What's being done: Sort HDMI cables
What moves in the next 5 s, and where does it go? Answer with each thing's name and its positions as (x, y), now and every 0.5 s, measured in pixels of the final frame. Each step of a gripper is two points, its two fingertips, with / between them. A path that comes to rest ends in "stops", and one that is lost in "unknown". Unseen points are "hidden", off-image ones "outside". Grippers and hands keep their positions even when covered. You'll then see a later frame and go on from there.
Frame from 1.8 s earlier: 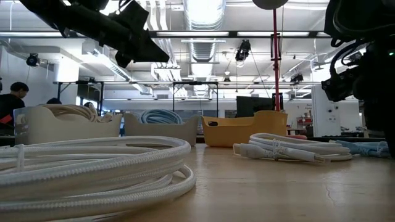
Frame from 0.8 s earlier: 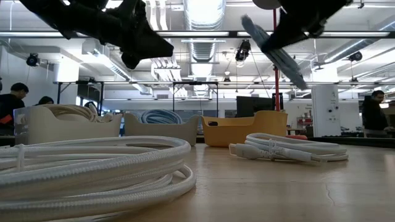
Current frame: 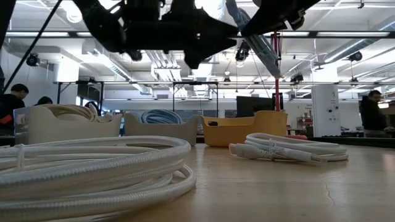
light blue coiled HDMI cable: (255, 38) (254, 38) (254, 39) (214, 55) (180, 75) (175, 92) (168, 101) (168, 105) (163, 105) (165, 106) (175, 114)
robot's left gripper: (233, 43)/(235, 32) (242, 27)/(243, 15) (242, 26)/(243, 23) (218, 50)/(218, 47) (173, 63)/(174, 61) (166, 80)/(166, 78) (160, 91)/(160, 86) (153, 100)/(154, 96) (144, 110)/(145, 108) (141, 109)/(144, 107) (140, 107)/(143, 105)
robot's right gripper: (243, 35)/(245, 35) (242, 36)/(243, 37) (241, 36)/(242, 38) (244, 42)/(247, 45) (250, 55)/(252, 57) stops

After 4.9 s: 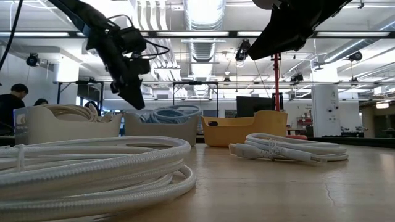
white coiled HDMI cable: (291, 148) (291, 148) (291, 148) (291, 148) (288, 139) (254, 78) (247, 87) (247, 108) (247, 124) stops
robot's left gripper: (137, 108)/(141, 106) (163, 92)/(163, 87) (168, 88)/(167, 84) (165, 93)/(165, 90) (163, 99)/(162, 95) (168, 94)/(167, 91) (170, 92)/(170, 88) (170, 92)/(170, 88) (168, 80)/(163, 70) (151, 93)/(140, 80) (134, 142)/(117, 130)
robot's right gripper: (249, 55)/(252, 58) (248, 63)/(249, 67) (268, 129)/(269, 134) (273, 158)/(274, 159) (279, 157)/(279, 157) (239, 60)/(239, 63) (231, 100)/(233, 100) (235, 130)/(239, 127) (231, 116)/(237, 114) (225, 94)/(230, 95) (225, 85)/(229, 86)

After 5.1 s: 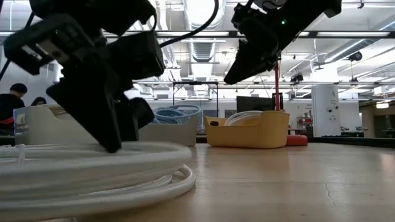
white coiled HDMI cable: (90, 179) (130, 150) (171, 121) (186, 114) (190, 110) (191, 106) (216, 90) (237, 98) (240, 112) (237, 116) (238, 120)
robot's left gripper: (134, 153)/(118, 143) (139, 158)/(137, 157) (177, 95)/(178, 95) (185, 80)/(186, 80) (191, 70)/(191, 70) (191, 69)/(192, 69) (189, 48)/(193, 49) (169, 19)/(173, 19) (166, 39)/(170, 42) (165, 44)/(169, 46) (164, 46)/(168, 48)
robot's right gripper: (226, 82)/(229, 83) (224, 72)/(225, 76) (195, 70)/(195, 77) (192, 72)/(194, 75) (204, 90)/(205, 90) (205, 88)/(205, 88) (220, 66)/(220, 66) (245, 72)/(245, 72) (249, 102)/(251, 102) (247, 96)/(250, 94) (262, 86)/(266, 83)

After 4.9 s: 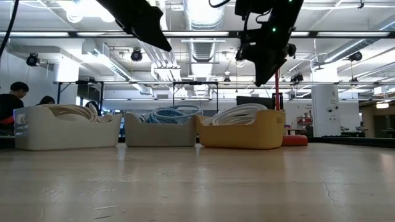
beige coiled HDMI cable: hidden hidden hidden hidden (384, 151) (248, 100) (224, 78) (230, 78) (231, 84) stops
robot's left gripper: (164, 46)/(168, 48) (163, 47)/(167, 49) (163, 48)/(167, 50) (164, 49)/(168, 51) (164, 48)/(167, 51) (168, 47)/(172, 48) (186, 54)/(190, 49) (200, 55)/(202, 47) (198, 58)/(200, 49) (194, 69)/(197, 55) (193, 75)/(197, 62)
robot's right gripper: (258, 85)/(263, 83) (324, 83)/(323, 83) outside outside outside (258, 87)/(258, 87) (237, 59)/(237, 59) (237, 60)/(237, 60) (239, 64)/(239, 64) (239, 64)/(239, 63) (243, 65)/(243, 64)

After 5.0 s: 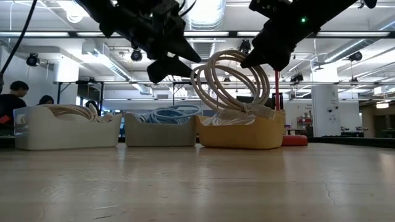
beige coiled HDMI cable: (231, 85) (227, 83) (222, 80) (215, 84) (156, 60) (85, 88) (84, 93) (79, 99) (74, 101) (69, 101) (66, 102)
robot's left gripper: (193, 75)/(197, 62) (212, 61)/(214, 42) (214, 66)/(215, 49) (213, 61)/(213, 59) (163, 39)/(163, 37) (98, 69)/(99, 68) (98, 61)/(99, 60) (82, 92)/(84, 91) (63, 99)/(69, 98) (52, 94)/(58, 93) (63, 62)/(71, 60)
robot's right gripper: (243, 65)/(243, 64) (241, 63)/(241, 63) (235, 55)/(235, 55) (231, 57)/(234, 56) (230, 58)/(234, 57) stops

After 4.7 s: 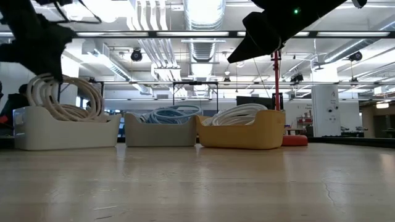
robot's left gripper: (51, 83)/(59, 81) (71, 55)/(77, 53) (126, 57)/(126, 57) (111, 53)/(111, 53) (96, 46)/(96, 46) (103, 55)/(103, 55) (103, 60)/(103, 60) (103, 66)/(103, 66) stops
robot's right gripper: (229, 61)/(234, 59) (230, 61)/(234, 59) (256, 37)/(258, 37) (289, 33)/(288, 33) (312, 30)/(311, 31) (313, 44)/(313, 45) (323, 48)/(322, 49) (331, 45)/(329, 46) stops

